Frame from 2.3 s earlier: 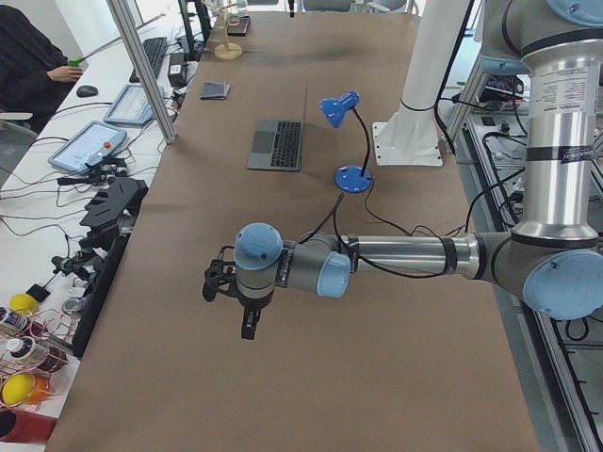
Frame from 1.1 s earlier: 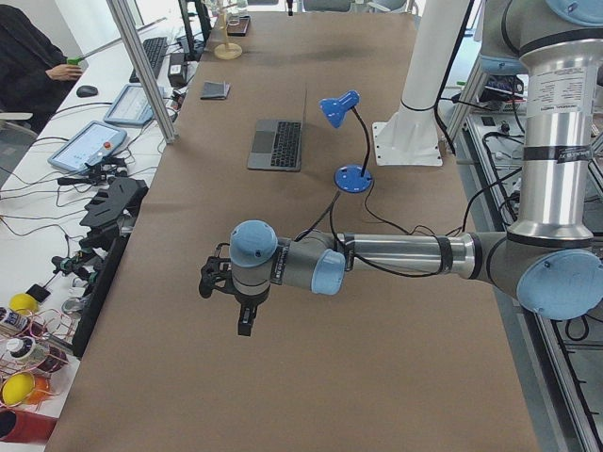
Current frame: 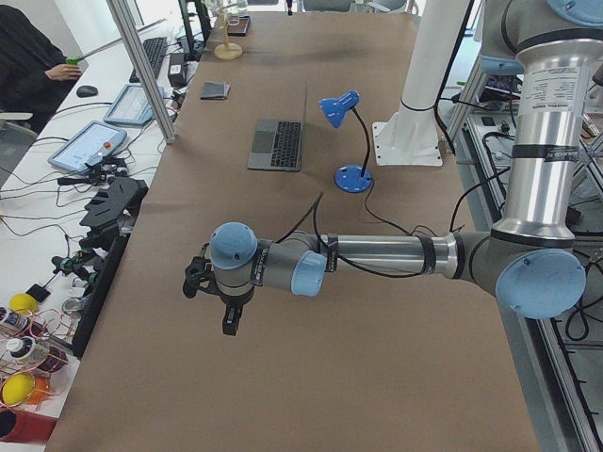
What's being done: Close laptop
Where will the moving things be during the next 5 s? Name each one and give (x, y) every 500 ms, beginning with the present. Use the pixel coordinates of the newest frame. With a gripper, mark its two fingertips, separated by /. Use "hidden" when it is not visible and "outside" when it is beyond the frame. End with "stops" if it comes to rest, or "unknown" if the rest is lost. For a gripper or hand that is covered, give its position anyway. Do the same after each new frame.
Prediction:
robot's left gripper: (234, 326)/(243, 293) (234, 320)/(243, 286) (221, 275)/(227, 246) (235, 216)/(236, 197) (265, 177)/(265, 177) (289, 164)/(289, 164) (303, 149)/(303, 149) (309, 145)/(309, 145) (313, 141)/(313, 141) (319, 132)/(319, 132) (320, 131)/(320, 131)
robot's right gripper: (293, 19)/(293, 13) (292, 18)/(292, 14) (282, 23)/(282, 19) (278, 39)/(278, 36) (287, 55)/(287, 55) (305, 62)/(305, 62) (316, 64)/(316, 64) (321, 71)/(321, 71) (327, 82)/(327, 82) stops

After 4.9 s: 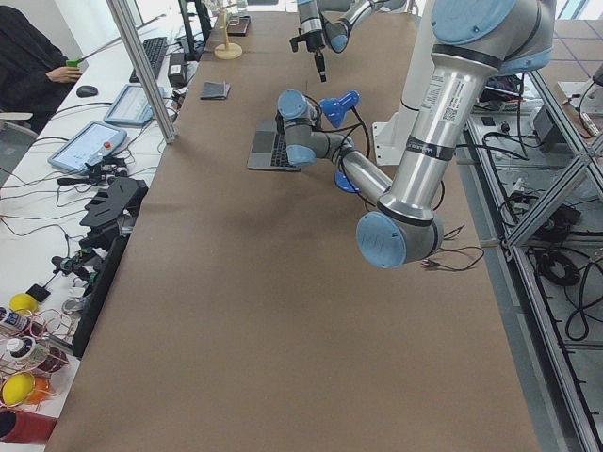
robot's left gripper: (320, 131)/(320, 131) (319, 132)/(319, 132) (313, 133)/(313, 133) (302, 132)/(302, 132) (296, 131)/(296, 131) (293, 131)/(293, 131) (290, 133)/(290, 133) (288, 134)/(288, 134) stops
robot's right gripper: (324, 83)/(324, 83) (318, 84)/(318, 84) (312, 88)/(312, 88) (305, 87)/(305, 87) (296, 87)/(296, 87) (292, 74)/(292, 74) (304, 69)/(304, 69) (316, 89)/(316, 89) (308, 96)/(308, 96) (300, 98)/(300, 98) (293, 99)/(293, 99)

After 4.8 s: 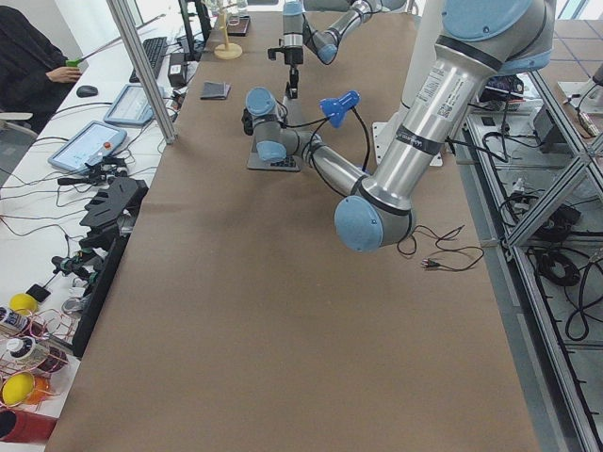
robot's left gripper: (285, 133)/(285, 133) (282, 134)/(282, 134) (278, 135)/(278, 135) (269, 135)/(269, 135) (262, 137)/(262, 137) (259, 142)/(259, 142) (258, 147)/(258, 147) (258, 152)/(258, 152) (259, 156)/(259, 156) (258, 153)/(258, 153) (246, 137)/(246, 137)
robot's right gripper: (296, 99)/(296, 99) (289, 100)/(289, 100) (281, 103)/(281, 103) (277, 105)/(277, 105) (275, 107)/(275, 107) (270, 110)/(270, 110) (269, 115)/(269, 115) (271, 119)/(271, 119) (272, 121)/(272, 121) (270, 119)/(270, 119) (257, 93)/(257, 93)

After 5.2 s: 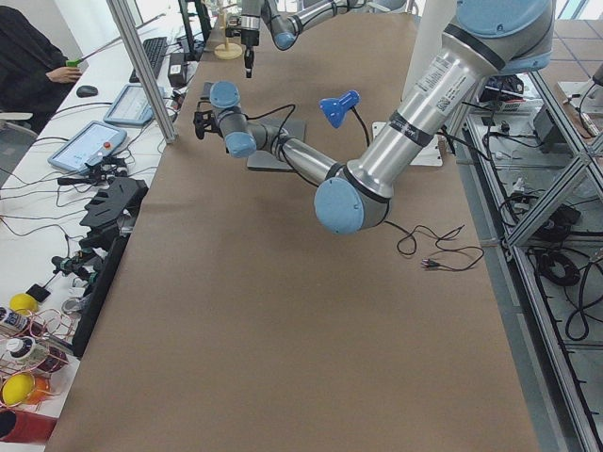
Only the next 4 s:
robot's left gripper: (233, 143)/(233, 143) (199, 193)/(200, 183) (187, 257)/(193, 230) (205, 324)/(214, 292) (256, 338)/(259, 304) (261, 319)/(261, 285) (251, 314)/(251, 280) (255, 321)/(255, 287) (257, 322)/(256, 288)
robot's right gripper: (251, 81)/(251, 81) (245, 59)/(245, 59) (248, 32)/(248, 26) (267, 14)/(265, 5) (299, 6)/outside (306, 4)/outside (301, 2)/outside stops

